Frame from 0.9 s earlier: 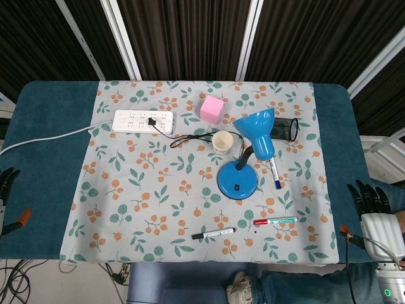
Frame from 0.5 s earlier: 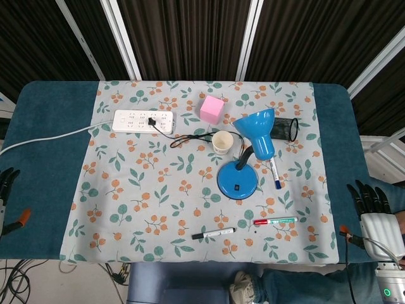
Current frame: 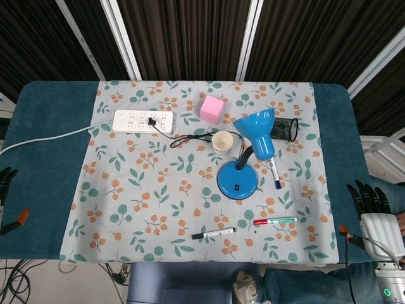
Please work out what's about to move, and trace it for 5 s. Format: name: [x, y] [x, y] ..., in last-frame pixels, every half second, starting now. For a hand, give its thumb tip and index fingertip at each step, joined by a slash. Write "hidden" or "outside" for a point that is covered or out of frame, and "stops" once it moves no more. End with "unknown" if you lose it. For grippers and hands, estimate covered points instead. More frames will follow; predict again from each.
left robot hand: [28, 210]/[18, 170] [25, 208]/[14, 169] [25, 208]/[12, 168] [27, 208]/[16, 169] [25, 207]/[13, 168] stops
right robot hand: [340, 225]/[347, 184] [330, 224]/[330, 188] [294, 212]/[281, 186] [256, 210]/[241, 187] [247, 207]/[233, 186] [248, 208]/[234, 187] [250, 207]/[235, 186] [252, 206]/[235, 186] [251, 207]/[235, 186] [262, 204]/[250, 177] [269, 201]/[259, 172]
human hand on the left: outside [404, 250]/[391, 248] [404, 250]/[399, 248] [404, 250]/[395, 248] [404, 251]/[396, 248] [404, 253]/[401, 253] [404, 253]/[400, 262] [404, 250]/[402, 257] outside outside [404, 251]/[400, 250]

